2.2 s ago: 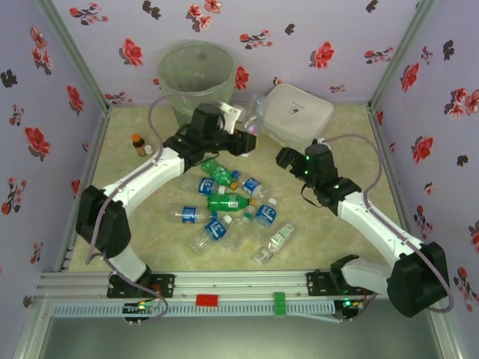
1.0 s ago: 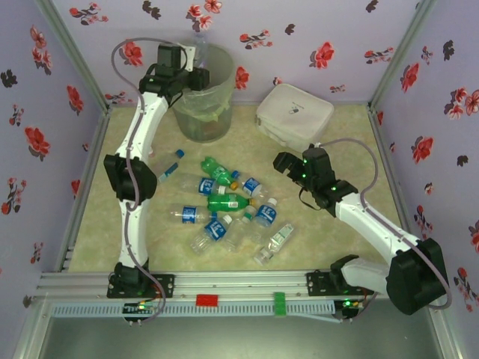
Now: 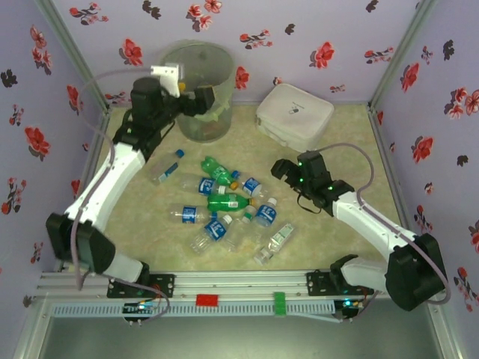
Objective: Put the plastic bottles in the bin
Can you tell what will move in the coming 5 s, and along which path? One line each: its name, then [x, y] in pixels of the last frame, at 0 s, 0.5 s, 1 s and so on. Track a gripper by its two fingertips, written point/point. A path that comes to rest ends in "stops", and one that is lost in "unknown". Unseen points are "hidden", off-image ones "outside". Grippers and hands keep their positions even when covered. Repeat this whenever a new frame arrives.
clear bottle with white label: [275, 243] [275, 243] [275, 243] [276, 245] [277, 245] [271, 199] [256, 169] [243, 161] [237, 155] [231, 146] [219, 126]
robot's left gripper: [183, 85]/[209, 86] [212, 159]/[235, 158] [218, 154]/[240, 153] [215, 157]/[238, 155] [213, 157]/[236, 155] [209, 155]/[232, 151] [215, 160]/[236, 158] [230, 160]/[247, 160] [237, 157]/[247, 157] [236, 157]/[246, 157] [205, 111]/[218, 111]
robot's right gripper: [277, 165]/[298, 179] [276, 196]/[298, 210] [278, 222]/[300, 238] [272, 226]/[289, 239] [277, 223]/[288, 232] [278, 176]/[289, 184] [252, 141]/[263, 146] [239, 136]/[248, 141] [239, 139]/[247, 145] [243, 130]/[260, 141] [262, 135]/[283, 147]

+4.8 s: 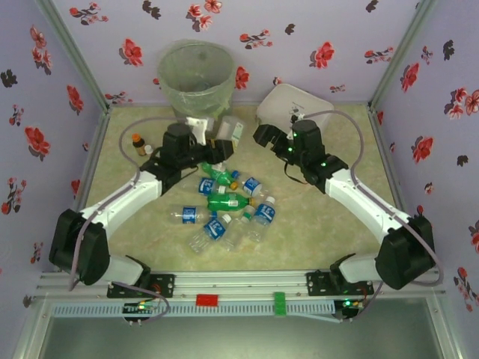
clear bottle with white label: [227, 141] [208, 103] [190, 66] hidden hidden hidden hidden hidden hidden hidden hidden
robot's left gripper: [221, 141]/[233, 141] [187, 65]/[202, 67] [183, 65]/[197, 65] [177, 67]/[202, 66] [145, 85]/[173, 78] [138, 161]/[164, 151] [139, 164]/[162, 154] [148, 162]/[169, 152] [157, 163]/[177, 155] [160, 168]/[181, 162] [162, 167]/[174, 164]
robot's right gripper: [258, 129]/[277, 141] [264, 142]/[286, 154] [265, 147]/[287, 158] [264, 147]/[286, 158] [259, 148]/[280, 158] [257, 154]/[278, 162] [257, 155]/[280, 164] [255, 157]/[278, 163] [257, 156]/[281, 162] [260, 155]/[283, 162] [261, 154]/[284, 161]

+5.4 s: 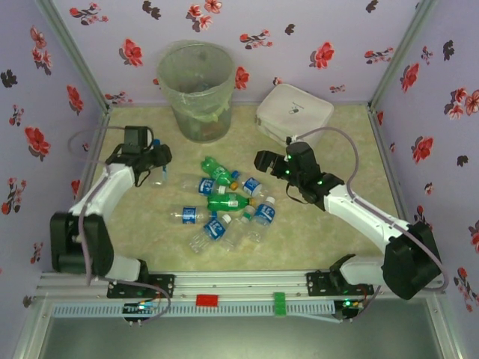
blue-capped bottle with pale blue label: [158, 163] [144, 127] [168, 61] [195, 61] [200, 79] [194, 83] stops
white-capped bottle with blue label: [262, 219] [262, 219] [262, 219] [262, 219] [262, 219] [262, 219] [262, 219] [262, 220] [265, 220] [263, 197] [250, 157]
robot's left gripper: [150, 156]/[164, 152] [134, 113]/[148, 107] [158, 47]/[172, 43] [189, 43]/[204, 42] [189, 54]/[215, 54] [187, 78]/[215, 81] [190, 169]/[213, 167] [194, 166]/[217, 162] [196, 163]/[219, 159] [189, 160]/[211, 154] [165, 161]/[183, 147]
robot's right gripper: [260, 153]/[282, 160] [257, 155]/[280, 161] [262, 155]/[284, 161] [267, 154]/[289, 160] [268, 156]/[291, 162] [262, 167]/[286, 173] [254, 182]/[278, 189] [250, 203]/[274, 211] [257, 211]/[273, 218] [261, 200]/[274, 206] [238, 122]/[250, 127]

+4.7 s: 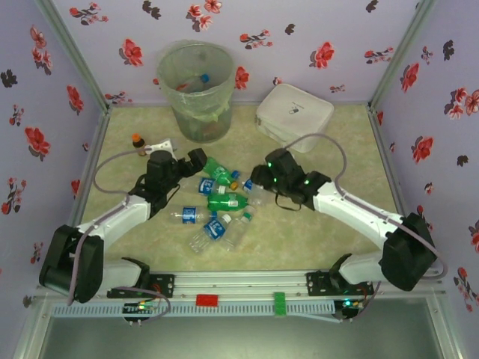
white-capped bottle with blue label: [262, 185] [242, 137] [223, 89] [207, 70] [197, 85] [187, 87] [182, 86] stops
robot's left gripper: [180, 159]/[200, 149] [156, 161]/[174, 146] [163, 170]/[180, 157] [163, 170]/[180, 158] [162, 173]/[180, 161] [163, 177]/[182, 164] [166, 194]/[186, 177] [170, 217]/[185, 194] [179, 219]/[192, 196] [181, 218]/[192, 200] [179, 209]/[185, 195]
robot's right gripper: [256, 171]/[269, 176] [227, 93]/[239, 97] [210, 41]/[221, 46] [206, 48]/[215, 52] [201, 44]/[221, 50] [220, 56]/[243, 59] [245, 123]/[270, 125] [265, 152]/[290, 154] [268, 156]/[294, 158] stops

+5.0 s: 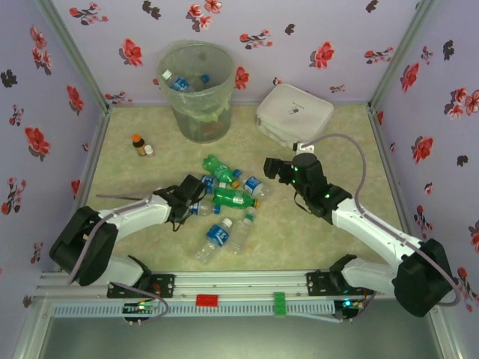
blue-capped bottle with dark blue label: [195, 208] [167, 185] [153, 117] [173, 61] [194, 60] [199, 72] [205, 85] stops
white-capped bottle with blue label: [213, 240] [212, 239] [212, 239] [212, 239] [212, 239] [212, 239] [212, 239] [212, 239] [210, 239] [207, 238] [203, 237]
robot's left gripper: [178, 209]/[184, 195] [146, 187]/[151, 172] [126, 112]/[138, 99] [148, 49]/[161, 39] [176, 47]/[190, 39] [180, 62]/[203, 51] [169, 65]/[196, 57] [185, 141]/[211, 141] [192, 211]/[217, 215] [197, 226]/[218, 232] [197, 232]/[214, 236]
robot's right gripper: [271, 156]/[297, 159] [263, 156]/[289, 159] [254, 156]/[279, 159] [253, 156]/[278, 159] [260, 157]/[286, 161] [264, 160]/[290, 164] [265, 162]/[291, 165] [262, 167]/[287, 172] [259, 172]/[282, 180] [256, 172]/[279, 179] [254, 171]/[277, 179]

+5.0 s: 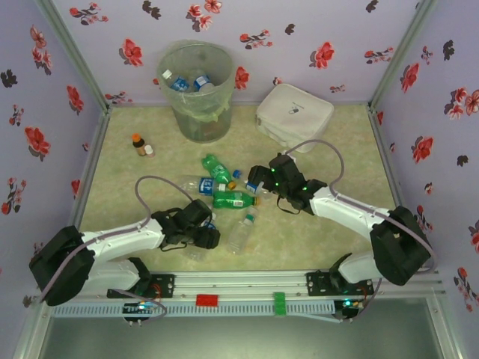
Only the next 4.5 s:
white-capped bottle with blue label: [203, 237] [197, 233] [174, 182] [180, 103] [189, 93] [197, 82] [205, 76] [209, 72] stops
robot's left gripper: [197, 232]/[214, 236] [192, 228]/[207, 229] [168, 181]/[182, 175] [174, 100]/[188, 95] [188, 46]/[202, 42] [194, 64]/[210, 60] [188, 65]/[212, 59] [197, 132]/[221, 131] [222, 194]/[247, 198] [224, 223]/[248, 234]
robot's right gripper: [254, 171]/[277, 179] [252, 170]/[275, 178] [248, 170]/[271, 177] [248, 168]/[271, 175] [249, 165]/[271, 172] [250, 164]/[273, 171] [250, 163]/[273, 170] [251, 167]/[275, 171] [263, 167]/[288, 172] [266, 170]/[291, 176]

